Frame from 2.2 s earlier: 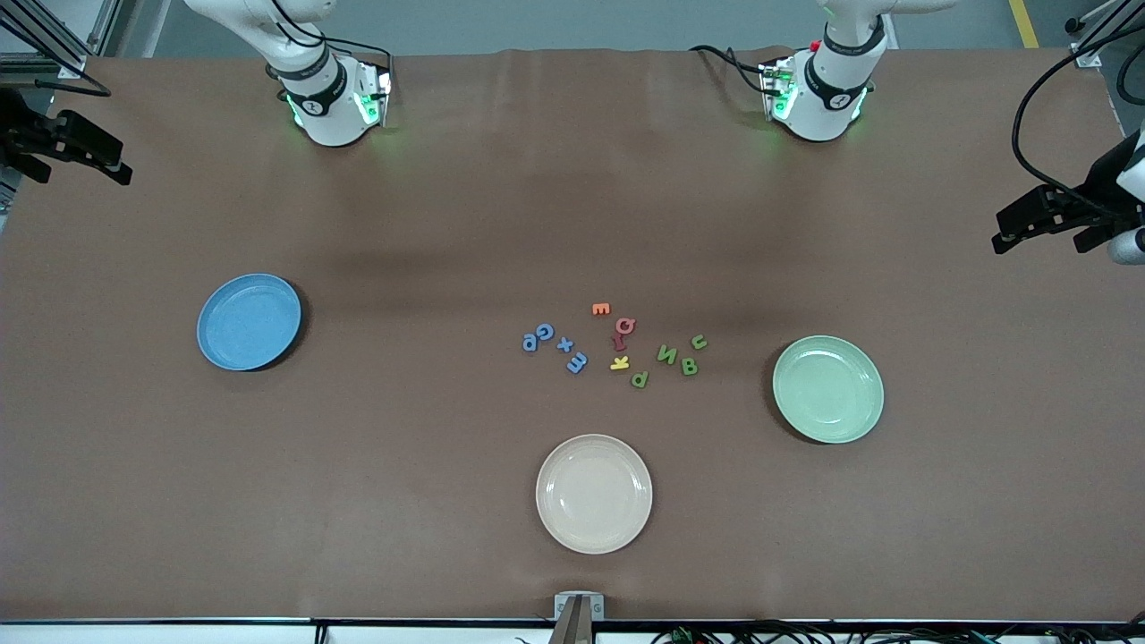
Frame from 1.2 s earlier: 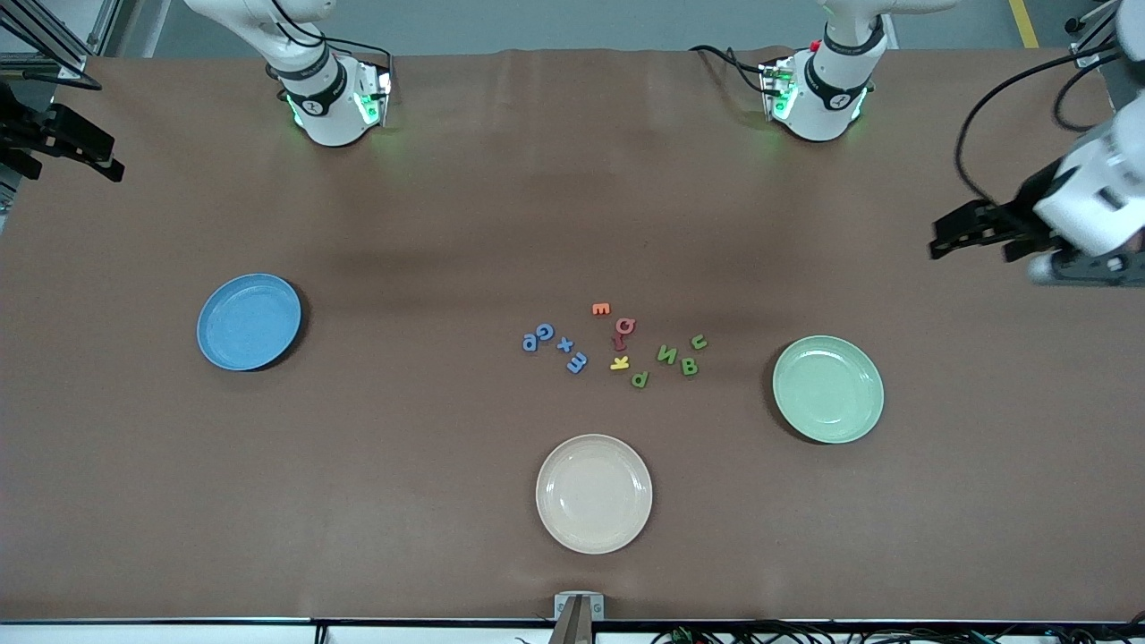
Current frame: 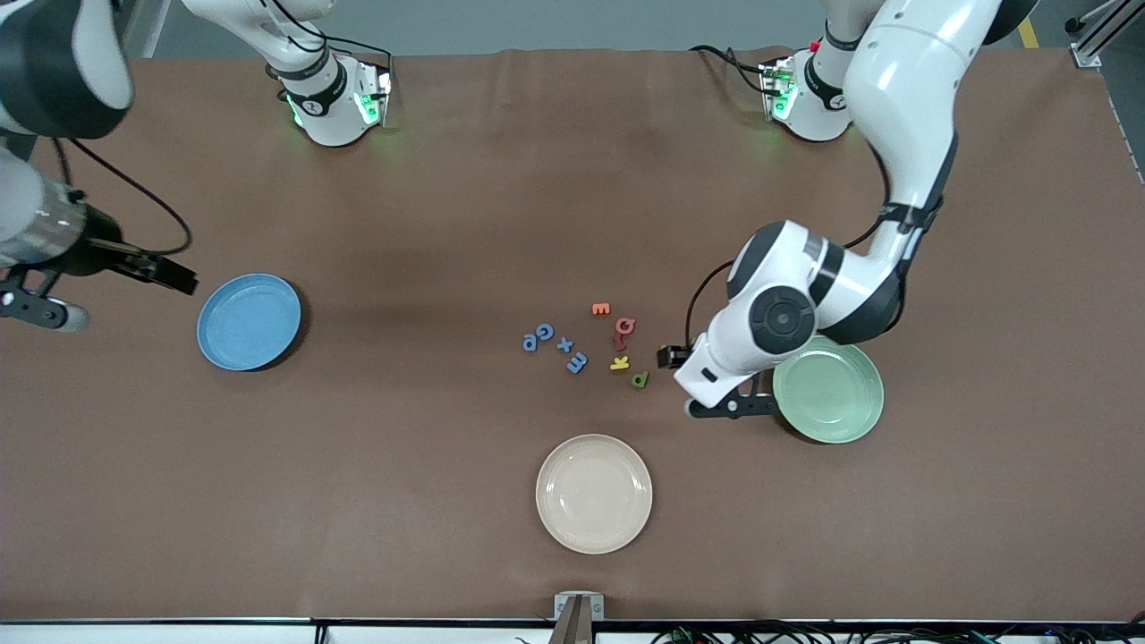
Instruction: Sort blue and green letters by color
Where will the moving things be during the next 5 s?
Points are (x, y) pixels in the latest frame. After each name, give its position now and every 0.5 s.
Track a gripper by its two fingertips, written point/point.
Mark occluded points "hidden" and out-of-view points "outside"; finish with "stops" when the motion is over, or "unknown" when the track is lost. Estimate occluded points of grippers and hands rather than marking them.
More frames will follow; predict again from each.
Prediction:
robot's left gripper: (671, 364)/(722, 362) (638, 380)/(687, 378) (621, 391)/(669, 391) (620, 392)/(660, 392) (619, 388)/(658, 388) (623, 385)/(660, 386) (626, 378)/(661, 378) (632, 378)/(658, 378) (635, 385)/(654, 385) (637, 390)/(651, 389) (665, 387)/(679, 386)
robot's right gripper: (135, 266)/(196, 288) (307, 286)/(338, 333) (445, 305)/(467, 352) (487, 339)/(501, 385) (505, 336)/(519, 380) (515, 324)/(528, 360) stops

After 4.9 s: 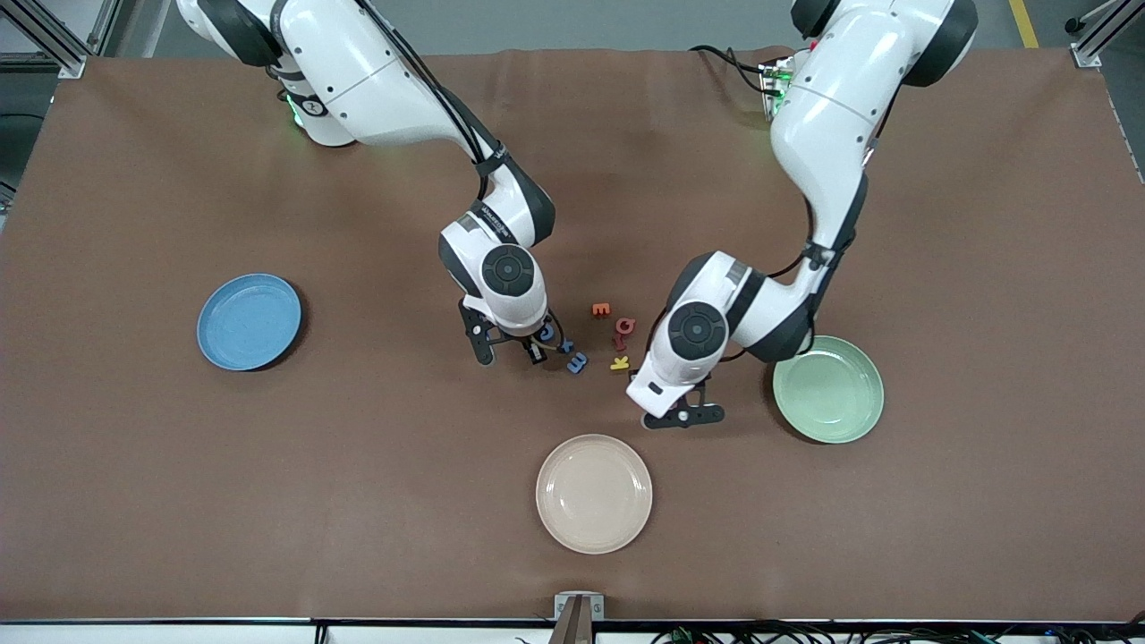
robot's left gripper: (655, 386)/(669, 385) (722, 394)/(737, 392) (797, 397)/(812, 396) (812, 395)/(827, 394) (807, 396)/(829, 394) (794, 394)/(821, 393) (721, 369)/(748, 368) (683, 349)/(709, 347) stops
robot's right gripper: (524, 326)/(535, 353) (526, 334)/(533, 351) (481, 332)/(492, 348) (375, 315)/(394, 325) (271, 307)/(291, 311) (227, 311)/(246, 313) (224, 310)/(258, 312) (279, 308)/(322, 322) (403, 294)/(437, 325) (486, 302)/(509, 340) (525, 308)/(541, 347)

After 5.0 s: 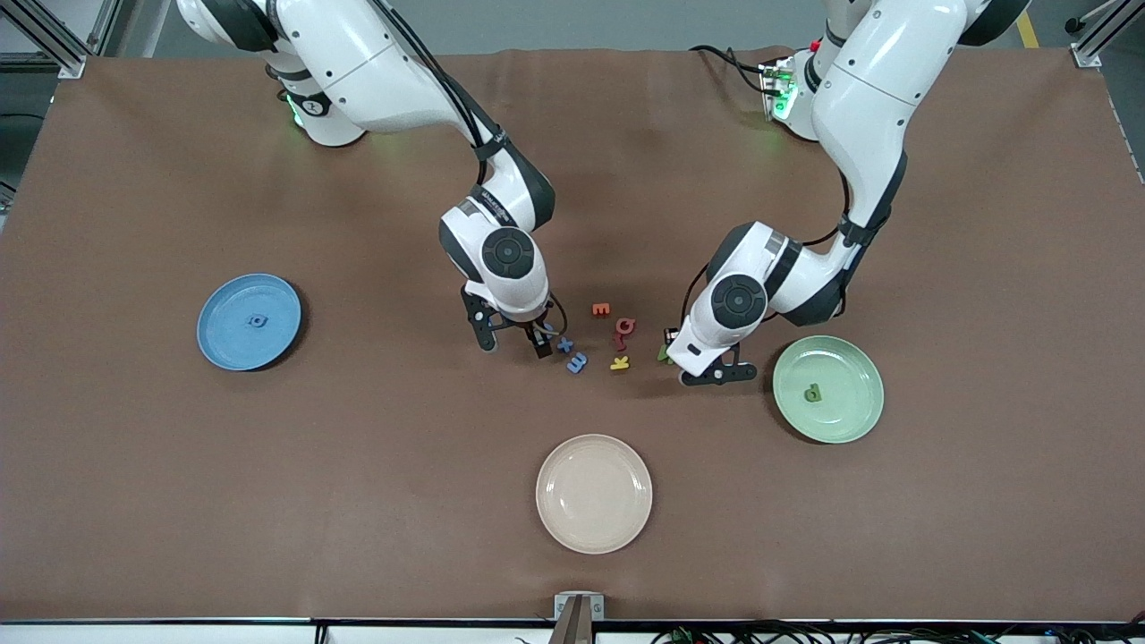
blue capital letter G: (544, 331) hidden hidden hidden hidden hidden hidden hidden hidden (275, 317) (275, 317)
robot's left gripper: (682, 342)/(708, 339) (686, 344)/(699, 342) (695, 345)/(709, 343) (750, 348)/(764, 348) (822, 358)/(836, 359) (845, 363)/(859, 364) (834, 374)/(850, 375) (823, 370)/(867, 373) (769, 358)/(822, 356) (691, 368)/(740, 360) (677, 369)/(719, 361)
robot's right gripper: (525, 307)/(540, 347) (532, 311)/(546, 347) (537, 315)/(548, 344) (545, 322)/(551, 336) (525, 323)/(533, 337) (411, 313)/(424, 325) (311, 289)/(326, 296) (258, 296)/(274, 301) (241, 293)/(273, 302) (309, 294)/(354, 307) (440, 288)/(484, 306)

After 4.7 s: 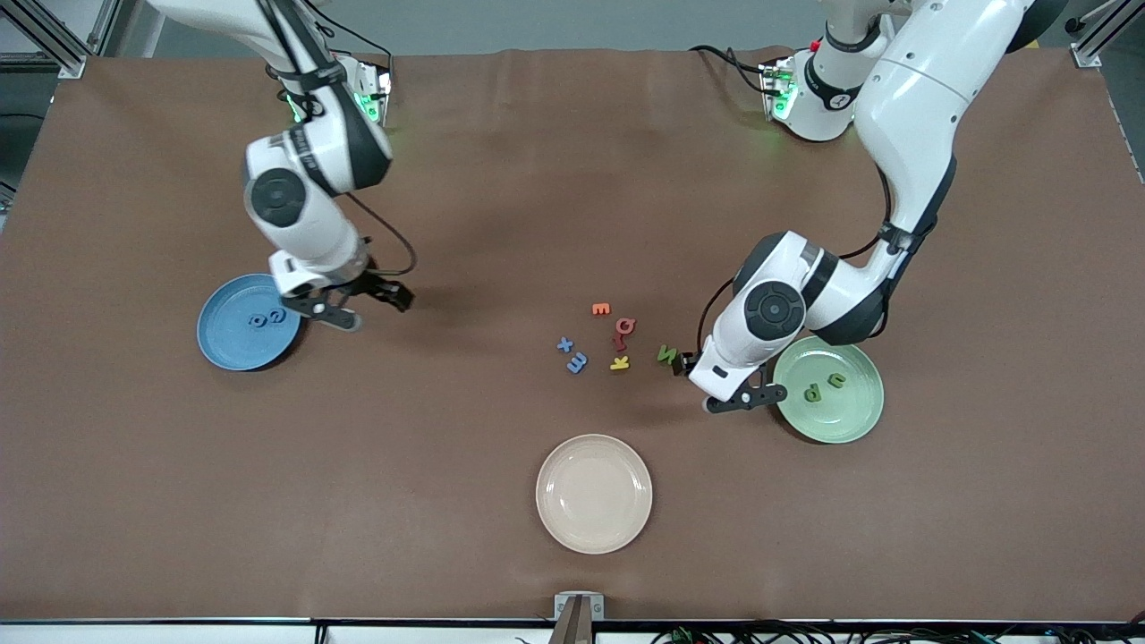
blue letter x: (565, 345) (565, 345) (565, 345) (565, 345) (565, 345) (565, 345) hidden hidden hidden hidden (288, 324)
robot's left gripper: (686, 371)/(733, 362) (673, 368)/(709, 361) (673, 368)/(702, 362) (674, 368)/(699, 363) (675, 370)/(698, 366) (675, 372)/(700, 367) (679, 372)/(698, 368) (683, 372)/(697, 369) (715, 381)/(729, 378) (769, 372)/(783, 371) (795, 371)/(810, 370)
robot's right gripper: (361, 292)/(405, 307) (478, 292)/(520, 310) (535, 309)/(562, 323) (544, 321)/(570, 335) (553, 332)/(578, 346) (556, 336)/(573, 345) (536, 334)/(548, 340) (429, 327)/(443, 330) (329, 302)/(344, 302) (283, 299)/(297, 297) (236, 300)/(271, 295)

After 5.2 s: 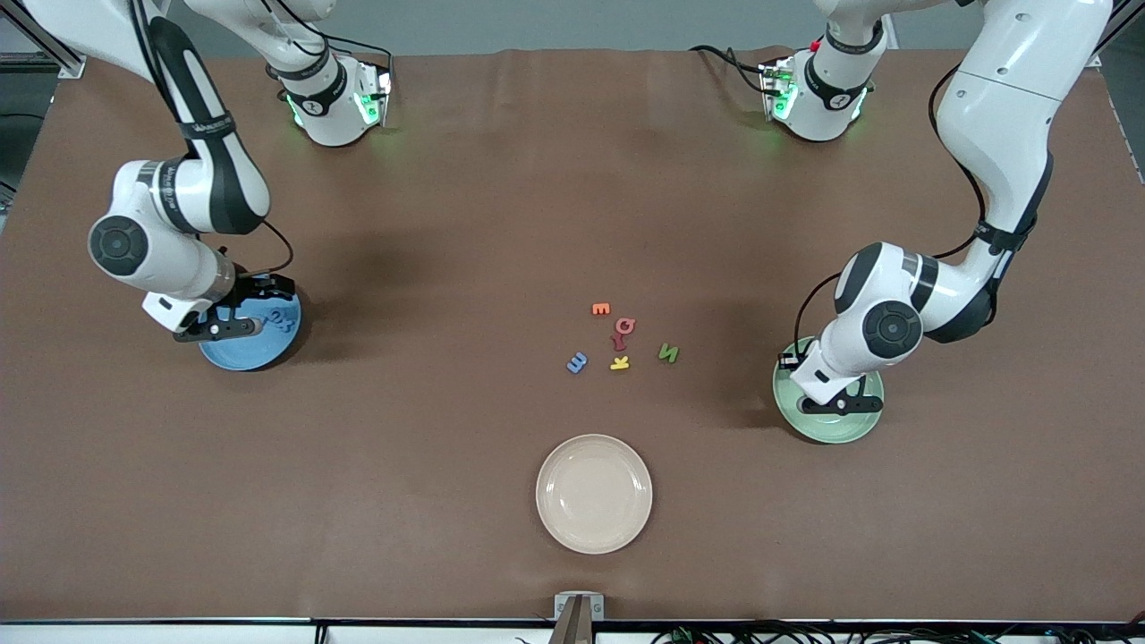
blue letter E: (576, 363) (576, 363) (576, 363) (576, 363) (576, 363) hidden hidden hidden hidden hidden (222, 338)
robot's left gripper: (795, 369)/(810, 369) (795, 368)/(817, 368) (765, 364)/(805, 364) (699, 346)/(744, 347) (667, 340)/(713, 350) (647, 346)/(690, 358) (648, 353)/(680, 362) (653, 353)/(677, 360) (658, 355)/(674, 359) (677, 355)/(693, 357) (732, 365)/(749, 366)
robot's right gripper: (239, 302)/(285, 295) (351, 302)/(400, 308) (495, 313)/(537, 335) (555, 325)/(587, 356) (558, 350)/(586, 375) (562, 358)/(575, 370) (549, 360)/(560, 369) (443, 353)/(458, 358) (299, 326)/(314, 326) (235, 313)/(249, 310) (198, 310)/(239, 302)

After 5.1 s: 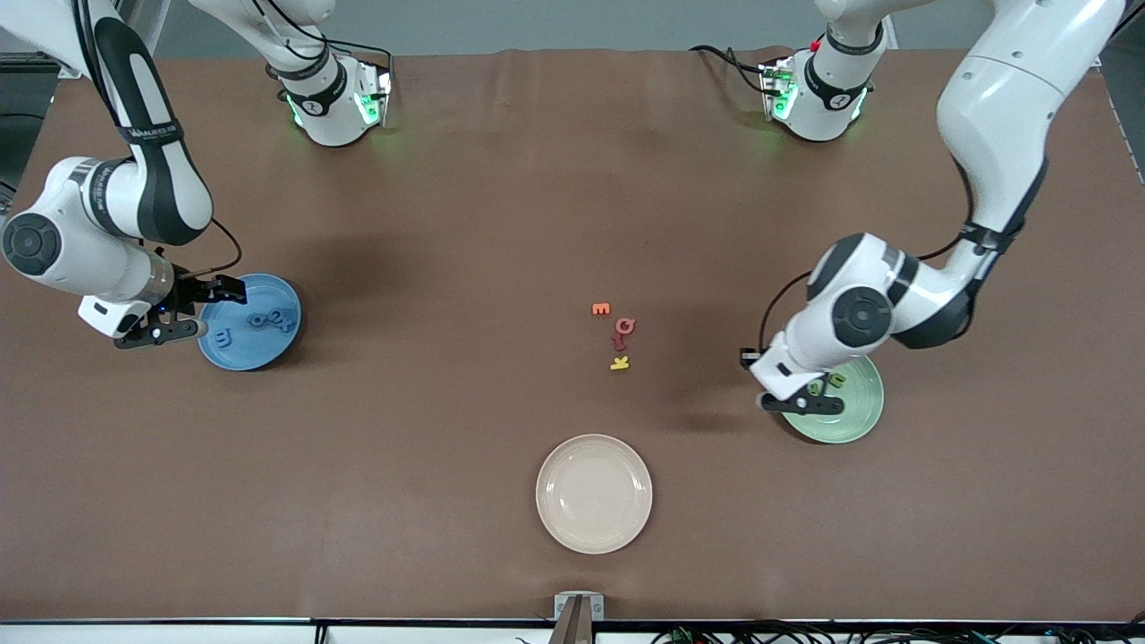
robot's left gripper: (754, 369)/(771, 370) (803, 370)/(820, 372) (831, 368)/(848, 369) (821, 364)/(838, 366) (820, 364)/(836, 366) (825, 365)/(843, 366) (815, 364)/(857, 368) (815, 366)/(863, 371) (823, 366)/(870, 376) (857, 348)/(906, 358) (937, 326)/(999, 330)
robot's right gripper: (193, 309)/(240, 299) (158, 303)/(213, 297) (97, 280)/(166, 278) (59, 274)/(132, 274) (66, 278)/(139, 277) (61, 266)/(134, 266) (53, 228)/(129, 226) (33, 182)/(111, 183) (28, 163)/(109, 162) (36, 174)/(113, 174) (33, 184)/(111, 182)

